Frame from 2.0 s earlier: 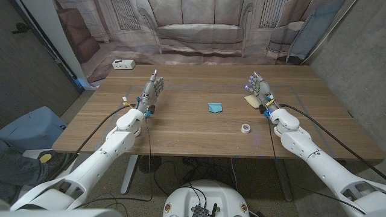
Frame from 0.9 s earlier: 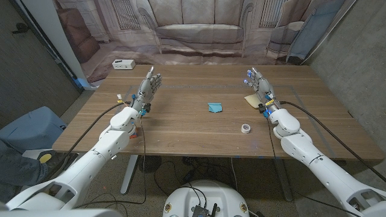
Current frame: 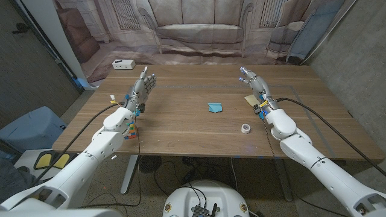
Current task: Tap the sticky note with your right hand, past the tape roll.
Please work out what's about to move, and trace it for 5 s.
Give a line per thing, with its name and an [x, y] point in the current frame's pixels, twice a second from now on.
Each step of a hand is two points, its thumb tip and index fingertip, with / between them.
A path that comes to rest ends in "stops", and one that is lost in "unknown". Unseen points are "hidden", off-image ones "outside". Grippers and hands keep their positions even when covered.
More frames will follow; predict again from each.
left robot hand: [146, 68]/[154, 75] [145, 68]/[152, 75] [147, 66]/[154, 73] [148, 66]/[155, 73] [149, 67]/[156, 73] [150, 68]/[156, 73] [151, 70]/[156, 74] stops
right robot hand: [242, 68]/[241, 69] [237, 69]/[235, 70] [233, 73]/[234, 70] [228, 77]/[231, 71] [223, 81]/[227, 72] [218, 84]/[224, 74] [215, 88]/[220, 77] [211, 91]/[216, 80] [208, 95]/[212, 83] [205, 99]/[210, 86] [203, 102]/[209, 89]

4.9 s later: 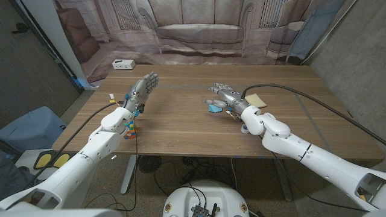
right robot hand: [203, 101]/[209, 89] [203, 104]/[208, 92] [202, 106]/[208, 97] [201, 108]/[207, 100] [200, 109]/[207, 101] [200, 109]/[207, 102] [200, 110]/[207, 103] [201, 111]/[208, 104] [202, 112]/[208, 104] [203, 112]/[210, 104] [204, 112]/[212, 104]

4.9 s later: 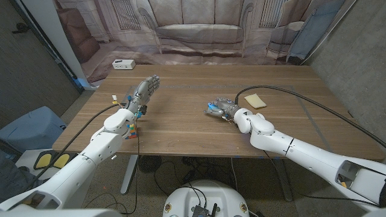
right robot hand: [204, 112]/[212, 104] [206, 111]/[213, 104] [209, 110]/[216, 103] [209, 110]/[217, 103] [210, 111]/[218, 103] [211, 111]/[219, 104] [212, 110]/[220, 104] [213, 110]/[220, 103] [214, 110]/[221, 103] stops

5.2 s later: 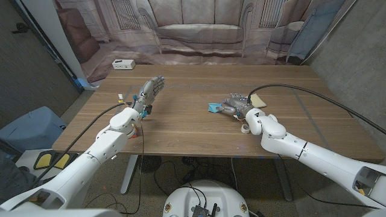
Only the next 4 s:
right robot hand: [216, 108]/[223, 101] [215, 107]/[221, 97] [215, 104]/[221, 93] [215, 102]/[221, 88] [214, 97]/[222, 84] [217, 89]/[224, 80] [224, 80]/[227, 75] [230, 74]/[233, 71] [236, 69]/[237, 71]

